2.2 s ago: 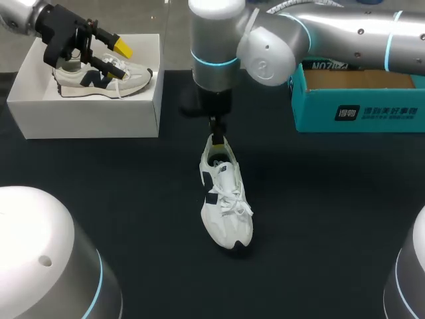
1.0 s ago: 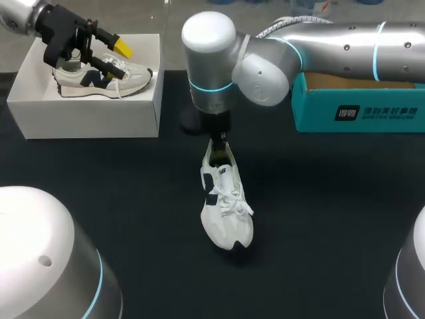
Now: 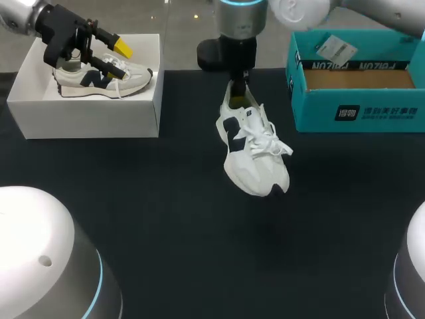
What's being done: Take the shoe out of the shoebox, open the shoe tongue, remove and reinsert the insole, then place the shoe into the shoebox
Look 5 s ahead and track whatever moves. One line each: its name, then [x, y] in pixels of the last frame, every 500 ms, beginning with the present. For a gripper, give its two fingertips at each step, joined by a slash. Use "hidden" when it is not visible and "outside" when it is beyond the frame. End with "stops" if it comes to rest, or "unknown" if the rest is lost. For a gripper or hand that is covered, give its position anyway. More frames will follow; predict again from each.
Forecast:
white sneaker: [254, 142] [268, 120] [278, 115] [311, 111] [360, 105] [395, 96] [420, 85] [424, 78] [421, 72] [410, 65] [398, 57]
robot's right gripper: [237, 101]/[236, 97] [253, 70]/[253, 66] [254, 70]/[253, 66] [300, 69]/[299, 66] [354, 59]/[353, 56] [357, 59]/[356, 55] [394, 41]/[393, 38] [424, 41]/[423, 38] outside outside outside

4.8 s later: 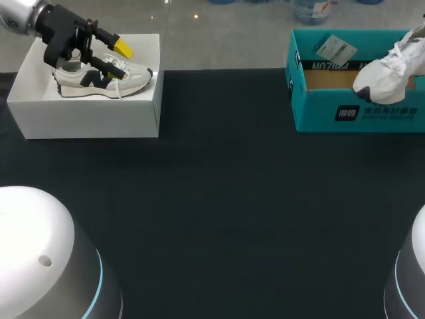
white sneaker: [404, 61] [389, 51] [382, 42] [381, 43] [380, 60] [373, 78] [371, 89] [367, 98] stops
robot's right gripper: outside outside outside outside outside outside [423, 88]/outside [416, 101]/[420, 101] [410, 97]/outside [407, 65]/outside [401, 37]/outside

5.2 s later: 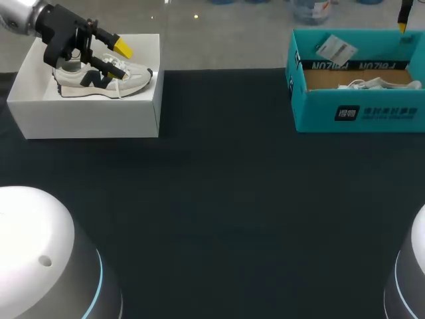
robot's left gripper: [131, 56]/[125, 76] [129, 58]/[122, 76] [107, 49]/[88, 59] [100, 53]/[75, 51] [100, 52]/[73, 47] [86, 47]/[56, 42] [70, 52]/[44, 47] [65, 54]/[48, 52] [60, 55]/[48, 54] [62, 61]/[50, 60] [63, 66]/[51, 66]

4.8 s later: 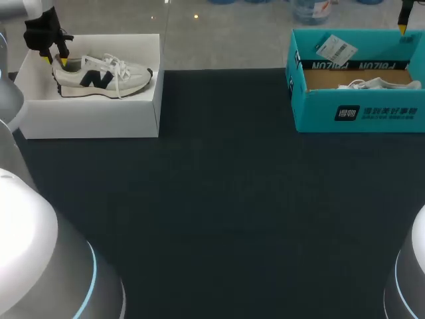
white sneaker: [101, 78] [101, 78] [101, 77] [99, 71] [93, 49] [87, 27] [83, 12] [83, 9] [91, 6] [104, 7] [106, 22]
robot's left gripper: [64, 64]/[53, 63] [62, 69]/[50, 68] [66, 76]/[53, 75] [61, 76]/[56, 75] [59, 61]/[54, 60] [46, 37]/[40, 37] [38, 18]/[32, 18] [37, 17]/[32, 17] [45, 14]/[40, 14] [51, 8]/[45, 8] [51, 24]/[44, 23]

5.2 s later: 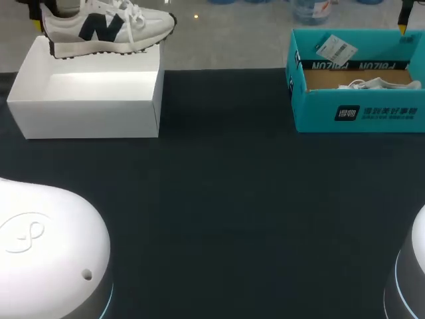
white sneaker: [106, 28] [117, 49] [133, 70] [152, 90] [171, 103] [188, 115] [192, 115] [197, 114] [204, 133] [211, 165] [219, 196]
robot's left gripper: [51, 31]/[44, 30] [58, 49]/[52, 47] [79, 67]/[72, 66] [98, 86]/[92, 84] [116, 97]/[111, 95] [130, 106]/[125, 104] [130, 106]/[125, 103] [129, 115]/[123, 113] [155, 131]/[148, 129] [165, 167]/[158, 165] [160, 192]/[153, 190]

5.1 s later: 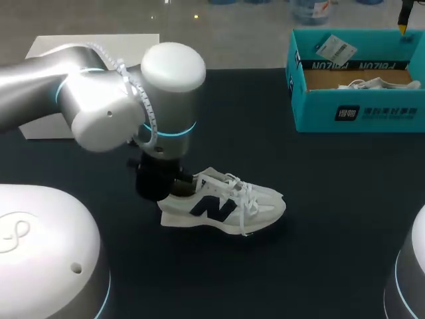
white sneaker: [220, 203] [220, 220] stops
robot's left gripper: [160, 196]/[154, 194] [164, 213]/[155, 211] [179, 202]/[144, 201] [158, 175]/[122, 190] [146, 171]/[112, 190] [141, 157]/[112, 182] [123, 171]/[103, 202] [119, 172]/[109, 205] [127, 191]/[118, 222] [129, 193]/[121, 223] [154, 204]/[148, 234]

